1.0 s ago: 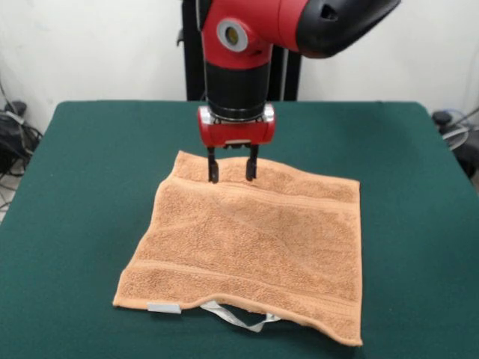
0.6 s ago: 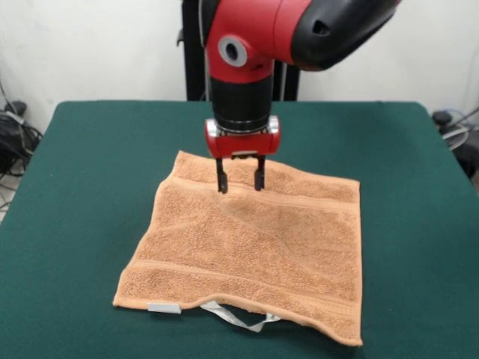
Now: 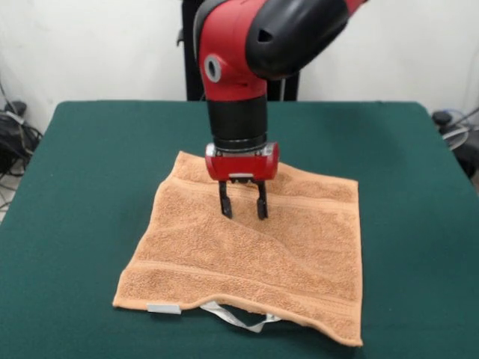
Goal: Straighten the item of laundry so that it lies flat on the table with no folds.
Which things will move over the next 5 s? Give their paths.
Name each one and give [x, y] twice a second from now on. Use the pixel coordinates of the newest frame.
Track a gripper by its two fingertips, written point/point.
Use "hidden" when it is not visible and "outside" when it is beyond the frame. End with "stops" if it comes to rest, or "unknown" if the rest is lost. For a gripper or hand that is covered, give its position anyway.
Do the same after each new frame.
orange towel: [252, 242] [252, 242] [252, 242] [252, 242] [252, 242] [252, 242] [252, 242] [252, 242] [261, 234] [266, 227] [266, 228]
red and black gripper: [228, 217]/[263, 218] [227, 216]/[261, 218] [219, 210]/[253, 210] [203, 200]/[239, 200] [197, 210]/[236, 212] [184, 233]/[226, 238] [180, 260]/[220, 266] [186, 261]/[226, 263] [208, 239]/[246, 238] [218, 226]/[255, 227] [209, 232]/[246, 234]

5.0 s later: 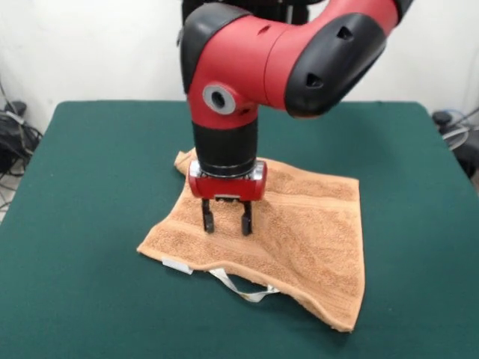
red and black gripper: [209, 232]/[246, 234] [169, 237]/[212, 243] [168, 227]/[210, 231] [187, 212]/[227, 211] [180, 214]/[221, 214] [162, 214]/[202, 217] [121, 190]/[161, 197] [100, 166]/[139, 176] [91, 131]/[132, 141] [95, 102]/[138, 111] [112, 117]/[154, 123]

